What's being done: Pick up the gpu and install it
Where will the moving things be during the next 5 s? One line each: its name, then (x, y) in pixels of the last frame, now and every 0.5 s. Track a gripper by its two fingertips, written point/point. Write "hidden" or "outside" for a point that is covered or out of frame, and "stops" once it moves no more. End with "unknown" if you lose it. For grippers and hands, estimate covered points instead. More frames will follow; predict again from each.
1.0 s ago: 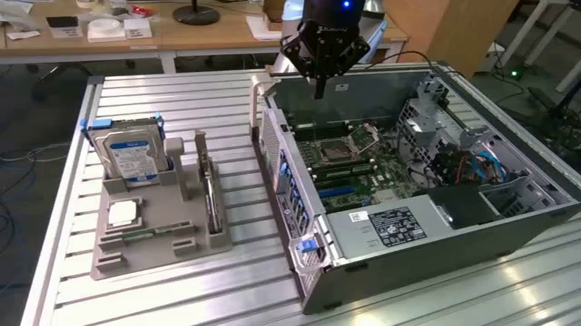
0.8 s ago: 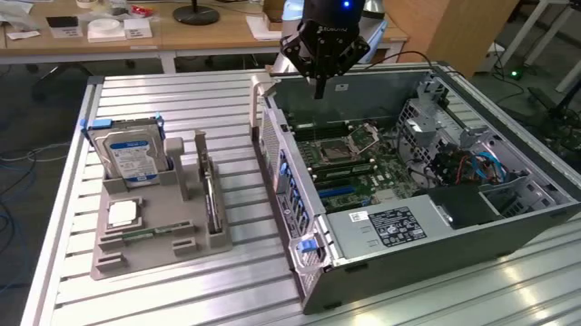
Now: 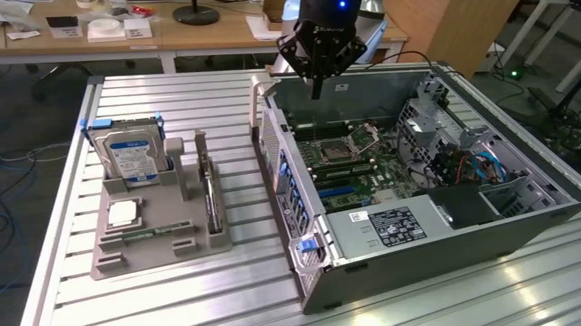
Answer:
gripper: (313, 97)/(312, 97) (311, 97)/(311, 97) (309, 97)/(309, 97) (308, 98)/(307, 98) (306, 98)/(306, 98) (304, 98)/(304, 98) (302, 98)/(302, 98) stops

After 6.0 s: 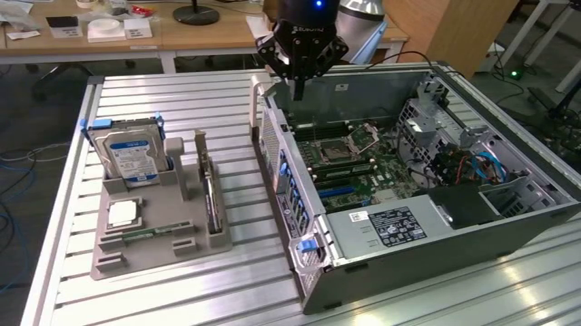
gripper: (295, 99)/(295, 99) (294, 99)/(293, 99) (292, 99)/(292, 99) (290, 99)/(290, 99) (289, 99)/(289, 99) (285, 99)/(285, 99) (279, 100)/(278, 100) (269, 101)/(268, 101) (256, 103)/(256, 103) (243, 105)/(243, 105) (230, 106)/(230, 106)

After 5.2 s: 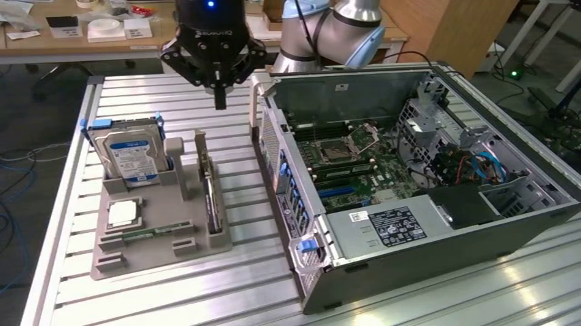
gripper: (221, 107)/(221, 107) (209, 109)/(208, 109) (196, 111)/(196, 111) (190, 111)/(189, 111) (190, 111)/(189, 111) (190, 111)/(189, 111) (190, 111)/(189, 111) (197, 111)/(182, 112) (203, 110)/(175, 112) (209, 110)/(168, 113) (210, 115)/(169, 119)

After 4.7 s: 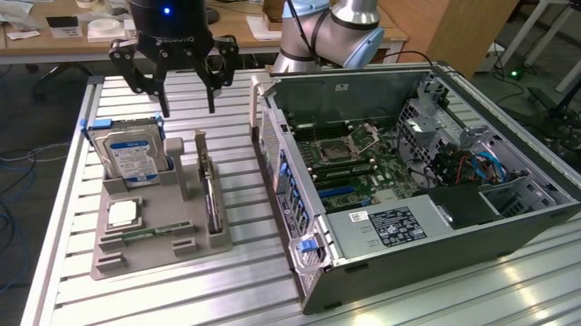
gripper: (209, 111)/(168, 114) (210, 119)/(169, 123) (211, 124)/(170, 128) (211, 128)/(171, 133) (212, 135)/(172, 139) (213, 141)/(173, 146) (213, 146)/(175, 151) (214, 152)/(176, 157) (214, 157)/(177, 163) (215, 161)/(177, 167) (215, 165)/(178, 171)

